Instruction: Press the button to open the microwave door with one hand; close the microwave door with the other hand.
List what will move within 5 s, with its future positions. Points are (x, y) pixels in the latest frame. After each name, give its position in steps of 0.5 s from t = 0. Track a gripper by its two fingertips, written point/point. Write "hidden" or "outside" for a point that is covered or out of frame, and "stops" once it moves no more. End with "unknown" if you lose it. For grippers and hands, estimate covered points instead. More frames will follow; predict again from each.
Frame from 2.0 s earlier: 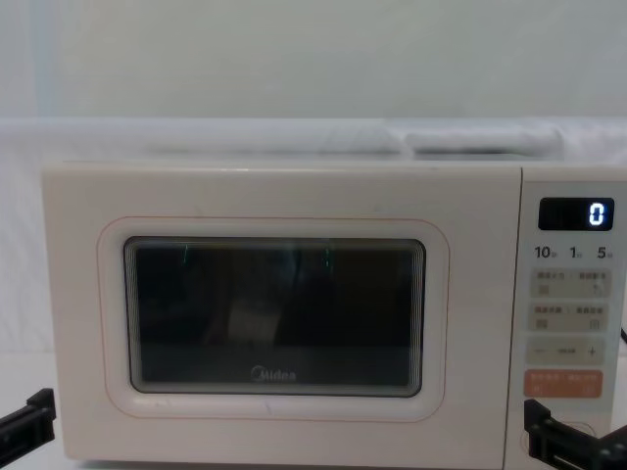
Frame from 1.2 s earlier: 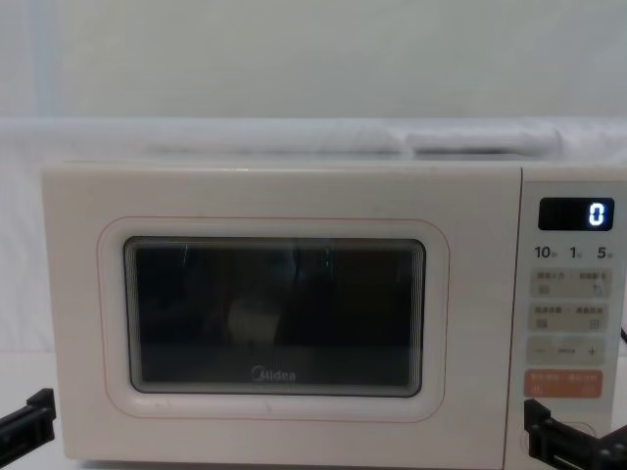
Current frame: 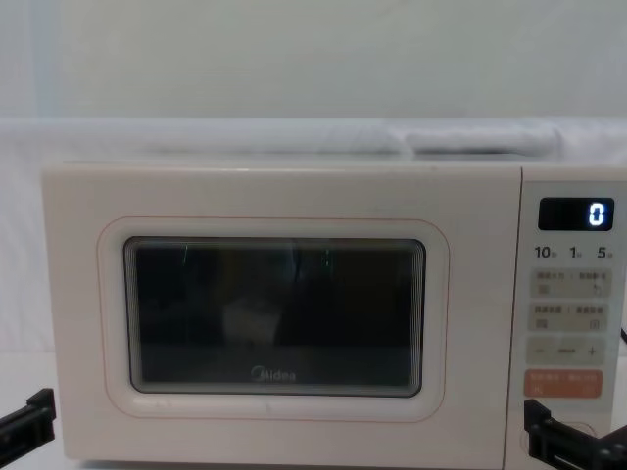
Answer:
right gripper: (532, 410)/(625, 406) (533, 410)/(625, 405) (552, 404)/(615, 393) (571, 403)/(605, 397) (585, 404)/(596, 402) (579, 414)/(591, 412) (574, 437)/(585, 436) (564, 446)/(574, 445) (558, 446)/(568, 445) (555, 440)/(566, 440) (552, 435)/(563, 435)

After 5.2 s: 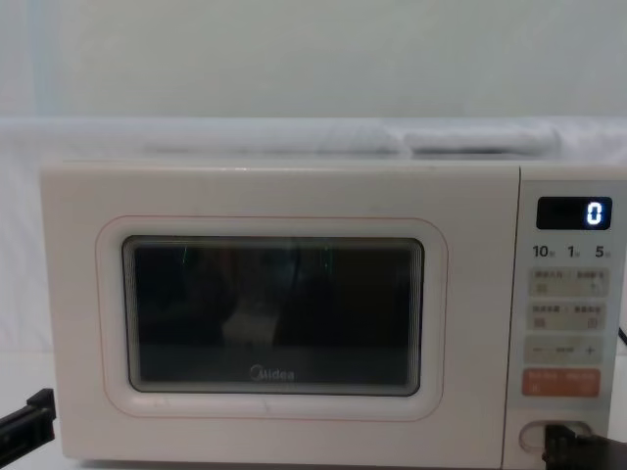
cream microwave door: (280, 315) (278, 316) (193, 326) (107, 335) (39, 343) stops
right gripper: (551, 434)/(561, 434) (546, 433)/(556, 433) (554, 438)/(565, 437) (562, 443)/(573, 442) (572, 447)/(584, 446) (587, 446)/(611, 444) (575, 443)/(625, 442) (559, 446)/(625, 447) stops

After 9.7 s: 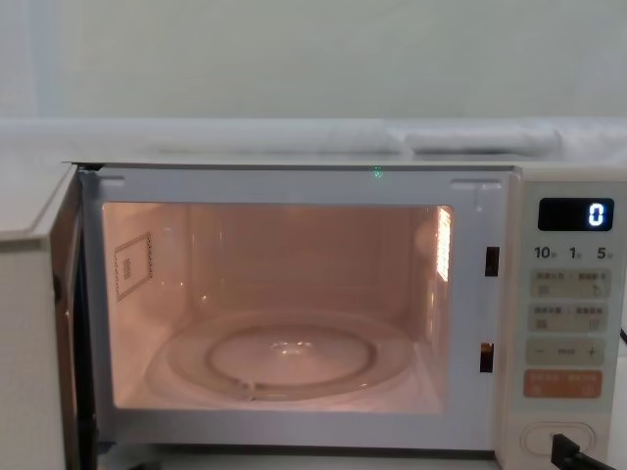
cream microwave door: (39, 343) (39, 343) (39, 343) (39, 343) (41, 343) (89, 340) (149, 338) (210, 335) (255, 330) (278, 326) (286, 323)
left gripper: outside outside outside outside outside outside outside (124, 236)/(114, 232) (176, 239)/(166, 235) (215, 220)/(205, 216) (241, 213)/(232, 209)

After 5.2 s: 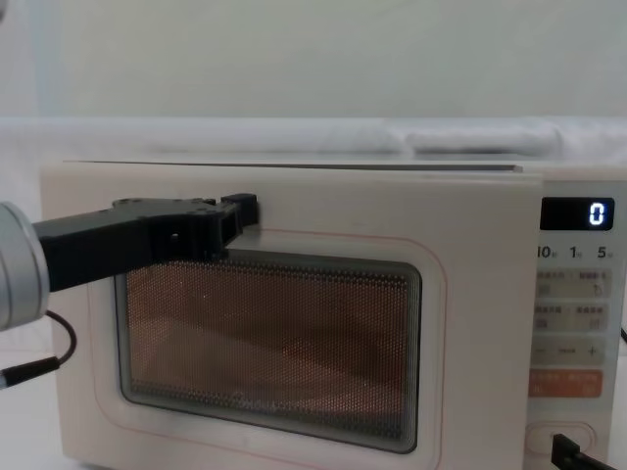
left gripper: (254, 210)/(244, 206) (266, 208)/(256, 205) (271, 208)/(261, 205) (271, 208)/(262, 205) (242, 208)/(233, 205) (213, 209)/(203, 206) (183, 211)/(172, 208) (135, 244)/(96, 238) (96, 304)/(24, 296) (70, 368)/(0, 360) (58, 415)/(0, 408)

